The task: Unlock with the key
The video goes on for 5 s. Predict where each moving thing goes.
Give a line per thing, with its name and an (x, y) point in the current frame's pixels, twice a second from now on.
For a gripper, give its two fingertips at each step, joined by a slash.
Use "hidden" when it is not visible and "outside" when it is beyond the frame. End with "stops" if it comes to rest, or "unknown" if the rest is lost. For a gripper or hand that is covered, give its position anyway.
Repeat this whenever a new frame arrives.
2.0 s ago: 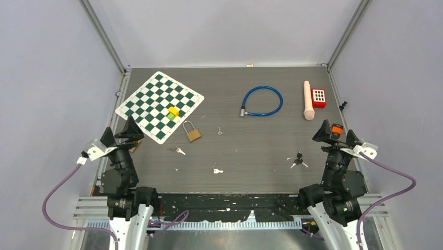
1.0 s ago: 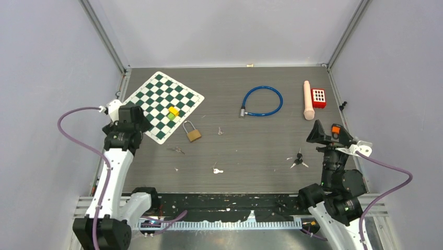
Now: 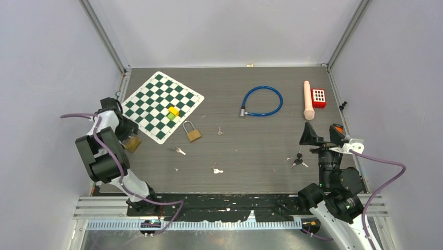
brass padlock: (132, 144) (132, 144) (132, 144) (132, 144) (132, 144) (132, 144) (132, 144) (143, 149) (157, 156) (164, 160) (163, 162)
robot's left gripper: (124, 148)/(135, 135) (129, 145)/(135, 138) (143, 149)/(147, 144) (124, 129)/(136, 116) (129, 134)/(138, 120) (131, 136)/(138, 123) (130, 138)/(137, 126) (140, 148)/(146, 138) (161, 161)/(167, 154) (156, 162)/(170, 151) (161, 159)/(169, 153)

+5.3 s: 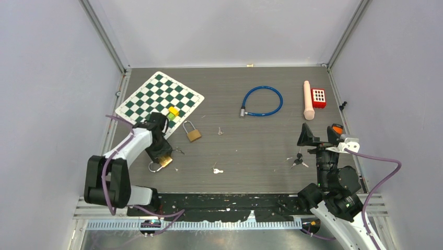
brass padlock: (162, 163) (184, 146) (218, 145) (236, 146) stops
robot's left gripper: (160, 161)/(168, 156) (196, 124)/(205, 127) (237, 138)/(241, 145) (237, 144)/(241, 153) (234, 138)/(245, 153) (192, 142)/(212, 140) (169, 158)/(182, 146) (169, 155)/(175, 146) (172, 149)/(175, 145) (176, 147)/(176, 147) (178, 144)/(178, 144)
robot's right gripper: (304, 123)/(327, 125) (303, 123)/(326, 125) (303, 123)/(327, 125) (304, 124)/(327, 126) (304, 124)/(327, 126) (304, 124)/(328, 126) (304, 124)/(328, 126) (304, 124)/(328, 126) (303, 124)/(327, 126) (303, 124)/(327, 126) (278, 123)/(300, 118)

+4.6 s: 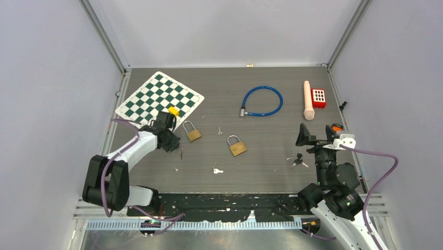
silver keys on a ring: (181, 152) (181, 152) (182, 152) (183, 152) (189, 150) (190, 149) (190, 149) (189, 151) (199, 150) (209, 149) (215, 145)
robot's left gripper: (176, 147)/(177, 146) (175, 146)/(179, 143) (176, 150)/(182, 146) (183, 147)/(183, 147) (190, 142)/(190, 142) (180, 149)/(194, 140) (149, 136)/(168, 127) (134, 129)/(156, 120) (134, 129)/(157, 122) (154, 134)/(175, 128) (182, 139)/(197, 132)
robot's right gripper: (301, 123)/(325, 125) (265, 128)/(285, 122) (255, 135)/(271, 128) (255, 137)/(271, 130) (240, 144)/(253, 135) (224, 153)/(235, 142) (196, 152)/(206, 141) (192, 153)/(199, 144) (195, 149)/(197, 147) (210, 155)/(211, 155) (218, 143)/(218, 143)

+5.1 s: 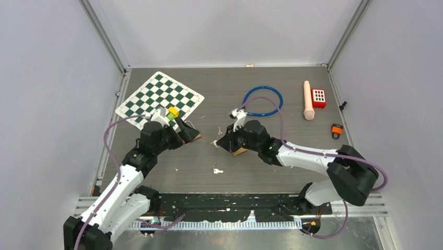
silver keys on a ring: (215, 144) (222, 135) (227, 130) (228, 131) (227, 145) (227, 161) hidden hidden hidden (226, 142) (227, 135)
robot's left gripper: (184, 138)/(198, 131) (201, 132)/(210, 127) (216, 130)/(222, 128) (225, 125)/(225, 125) (219, 118)/(219, 118) (203, 127)/(216, 125) (174, 140)/(190, 133) (171, 144)/(188, 138) (173, 145)/(190, 141) (183, 142)/(198, 139) (202, 136)/(213, 135)
robot's right gripper: (218, 143)/(218, 142) (227, 134)/(227, 134) (230, 131)/(230, 131) (230, 131)/(231, 131) (236, 130)/(236, 130) (232, 133)/(237, 131) (223, 163)/(231, 156) (224, 164)/(230, 156) (227, 162)/(228, 160) (227, 154)/(228, 153) (231, 133)/(231, 133)

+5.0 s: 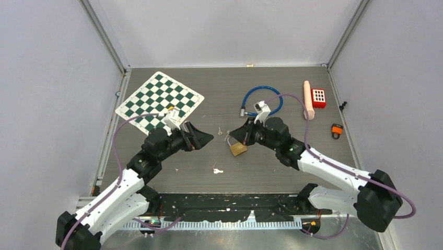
silver keys on a ring: (227, 135) (229, 129) (231, 125) (231, 126) (224, 131) (221, 140) (221, 140) (220, 140) (219, 136) stops
robot's left gripper: (202, 137)/(213, 136) (221, 133)/(226, 133) (230, 129)/(231, 129) (231, 130)/(231, 130) (217, 127)/(217, 127) (219, 137)/(219, 137) (221, 134)/(222, 134) (222, 130)/(222, 130) (219, 127)/(219, 127) stops
robot's right gripper: (231, 134)/(231, 134) (234, 126)/(234, 126) (234, 125)/(234, 125) (234, 125)/(234, 125) (236, 126)/(241, 122) (227, 136)/(227, 132) (222, 138)/(222, 136) (222, 138)/(222, 136) (222, 135)/(223, 134) stops

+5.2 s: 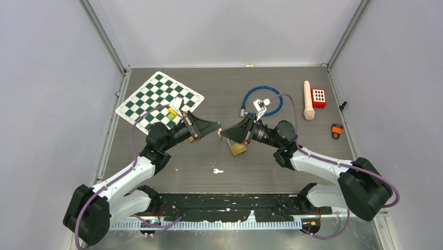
silver keys on a ring: (219, 133) (224, 135) (228, 138) (233, 140) (234, 140) (233, 138) (233, 136) stops
robot's left gripper: (220, 124)/(220, 124) (220, 124)/(220, 124) (210, 127)/(217, 125) (222, 132)/(231, 132) (234, 136)/(237, 136) (236, 135)/(237, 135) (235, 130)/(235, 130) (235, 126)/(235, 126) stops
robot's right gripper: (221, 132)/(221, 132) (221, 132)/(221, 132) (235, 133)/(235, 133) (236, 142)/(236, 142) (235, 142)/(235, 142) (234, 141)/(234, 141) (234, 138)/(234, 137) (235, 134)/(236, 133) stops

